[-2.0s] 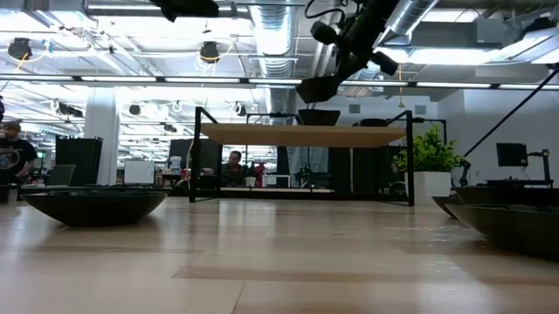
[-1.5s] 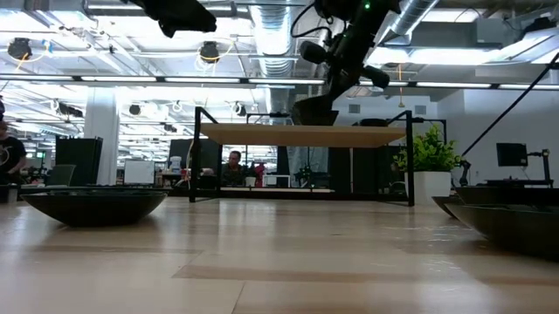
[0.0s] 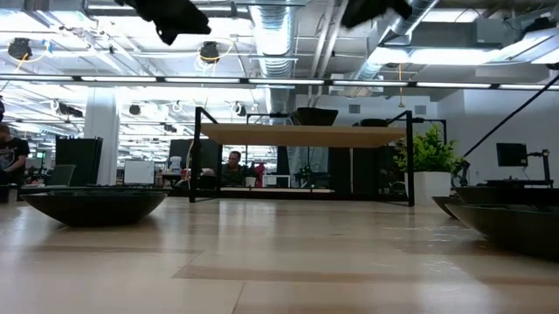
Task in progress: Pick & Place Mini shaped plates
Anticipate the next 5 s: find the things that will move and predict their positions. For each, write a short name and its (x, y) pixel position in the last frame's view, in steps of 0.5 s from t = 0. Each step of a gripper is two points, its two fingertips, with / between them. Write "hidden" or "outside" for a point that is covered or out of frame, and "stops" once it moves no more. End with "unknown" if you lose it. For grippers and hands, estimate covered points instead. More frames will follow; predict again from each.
robot's left gripper: (209, 32)/(206, 24) (175, 56)/(171, 42) (191, 61)/(189, 46) (201, 66)/(200, 49) (202, 65)/(201, 49) (203, 63)/(202, 46) (204, 61)/(203, 44) (205, 59)/(204, 42) (206, 59)/(204, 42) (207, 56)/(206, 39) (208, 55)/(206, 38)
robot's right gripper: (341, 24)/(344, 26) outside (498, 16)/(497, 25) outside outside/(557, 161) (546, 154)/(534, 162) (546, 28)/(531, 50) (484, 43)/(476, 58) (484, 79)/(481, 91) (545, 125)/(538, 140) outside/(552, 176)

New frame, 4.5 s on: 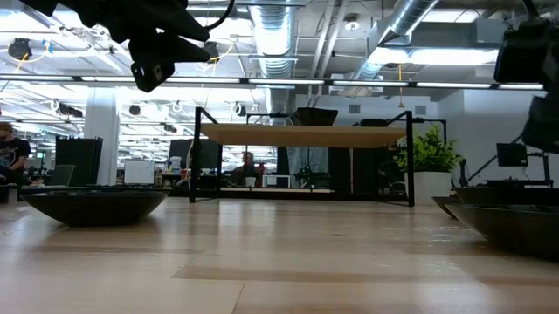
small black square bowl: (509, 206) (509, 206) (509, 206) (509, 206) (509, 206) (509, 206) (510, 205) (513, 203) (511, 201) (502, 186) (468, 142)
robot's right gripper: (545, 125)/(538, 140) outside/(552, 176) (547, 165)/(532, 184) outside/(547, 210) (555, 199)/(543, 212) (533, 198)/(528, 207) (534, 200)/(530, 206) (530, 199)/(530, 199) (530, 198)/(530, 199) (527, 185)/(527, 185) (498, 149)/(498, 149)

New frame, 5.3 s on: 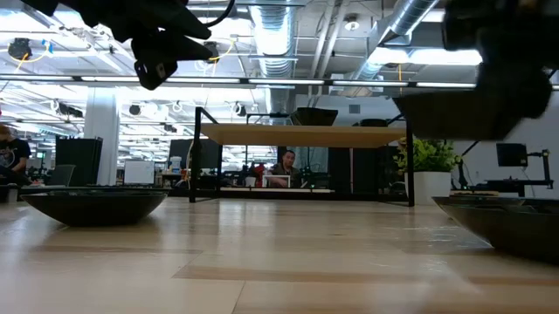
small black square bowl: (448, 115) (376, 80) (329, 54) (321, 47) (324, 72) (310, 91) (311, 102) (310, 108) (309, 114) stops
robot's left gripper: (209, 54)/(208, 37) (216, 58)/(213, 44) (222, 40)/(219, 28) (229, 63)/(230, 56) (228, 72)/(231, 65) (228, 72)/(231, 65) (229, 71)/(231, 65) (229, 71)/(231, 65) (229, 70)/(231, 64) (227, 68)/(227, 61) (206, 92)/(206, 85)
robot's right gripper: (465, 118)/(465, 118) (385, 75)/(385, 75) (346, 62)/(346, 62) (334, 52)/(334, 52) (332, 77)/(332, 77) (322, 95)/(322, 95) (327, 106)/(327, 106) (324, 104)/(328, 107) (324, 82)/(327, 86) (354, 19)/(356, 23) (385, 20)/(388, 26)

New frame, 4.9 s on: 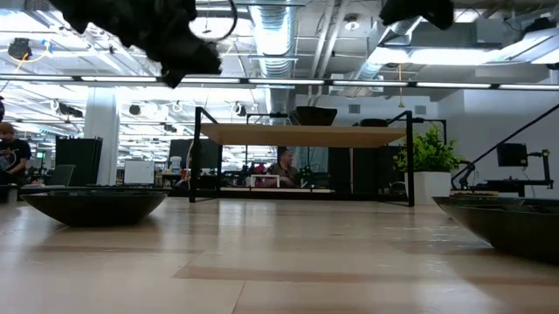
robot's left gripper: (219, 73)/(219, 65) (147, 137)/(149, 132) (132, 155)/(135, 151) (108, 185)/(110, 179) (106, 185)/(109, 179) (110, 185)/(112, 179) (122, 184)/(124, 180) (117, 196)/(120, 189) (111, 197)/(113, 187) stops
robot's right gripper: (381, 14)/(383, 20) (367, 48)/(371, 54) (349, 36)/(353, 44) (353, 5)/(356, 15) stops

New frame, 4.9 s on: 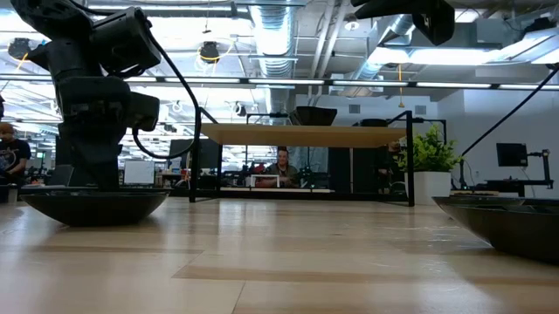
small black shallow dish: (123, 197) (125, 197) (128, 197) (134, 192) (143, 177) (167, 132) (216, 76) (235, 93) (243, 112) (242, 121) (241, 123)
robot's left gripper: (112, 194)/(112, 190) (112, 193)/(112, 191) (112, 192)/(113, 191) (118, 189)/(118, 189) (130, 174)/(130, 174) (154, 136)/(155, 136) (204, 74)/(204, 74) (219, 90)/(220, 90) (229, 113)/(229, 112) stops
robot's right gripper: (352, 6)/(355, 16) (352, 6)/(355, 16) (352, 6)/(355, 16) (352, 6)/(355, 16) (352, 6)/(355, 16) (352, 6)/(355, 15) (352, 6)/(355, 16) (345, 19)/(348, 27) (339, 29)/(343, 37) stops

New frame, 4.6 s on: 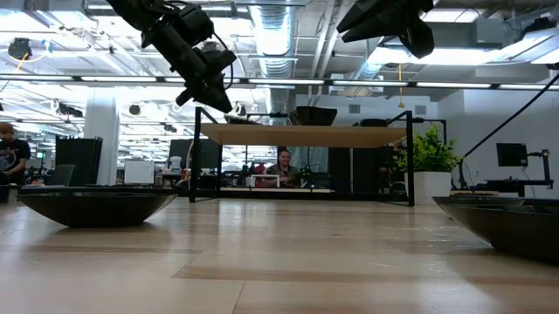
robot's left gripper: (227, 111)/(230, 110) (227, 112)/(232, 108) (211, 69)/(215, 62) (155, 77)/(156, 62) (104, 131)/(94, 115) (101, 177)/(91, 168) (109, 181)/(101, 170) (110, 194)/(104, 185) (95, 209)/(86, 200) (102, 204)/(94, 194) (104, 202)/(97, 194)
robot's right gripper: (339, 29)/(343, 37) (339, 29)/(343, 37) (339, 29)/(343, 37) (339, 28)/(343, 36) (344, 26)/(347, 35) (352, 15)/(355, 24) stops

